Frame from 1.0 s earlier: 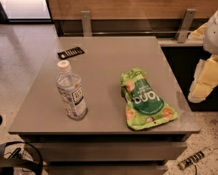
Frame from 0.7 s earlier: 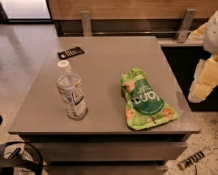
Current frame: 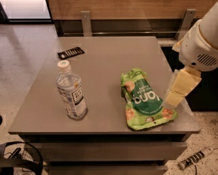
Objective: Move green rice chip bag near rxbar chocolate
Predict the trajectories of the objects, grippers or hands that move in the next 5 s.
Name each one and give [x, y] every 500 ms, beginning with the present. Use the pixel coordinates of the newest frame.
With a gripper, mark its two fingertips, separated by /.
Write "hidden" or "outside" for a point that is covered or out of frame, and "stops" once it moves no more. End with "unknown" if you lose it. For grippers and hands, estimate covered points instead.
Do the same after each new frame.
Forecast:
green rice chip bag: [146, 101] [146, 101] [146, 101] [146, 101] [144, 102] [142, 102] [142, 99] [144, 95] [149, 87] [157, 64] [151, 38]
robot gripper: [168, 106]/[173, 48] [150, 109]/[162, 60] [143, 108]/[158, 67] [134, 114]/[149, 76] [130, 115]/[145, 83] [130, 113]/[142, 90] [129, 110]/[137, 96] [132, 105]/[138, 95] [138, 97]/[143, 87] [146, 75]/[151, 65] [141, 49]/[146, 39]

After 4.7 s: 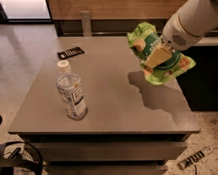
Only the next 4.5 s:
green rice chip bag: [158, 54] [148, 30] [131, 18] [111, 16] [99, 21] [94, 27] [95, 32] [97, 35] [97, 36] [98, 37]
robot gripper: [147, 65]/[152, 55] [138, 41]/[143, 32] [122, 29]/[127, 20] [103, 26]/[108, 18] [91, 31]/[96, 23] [86, 36]/[90, 28] [87, 39]/[91, 31] [88, 41]/[92, 33] stops

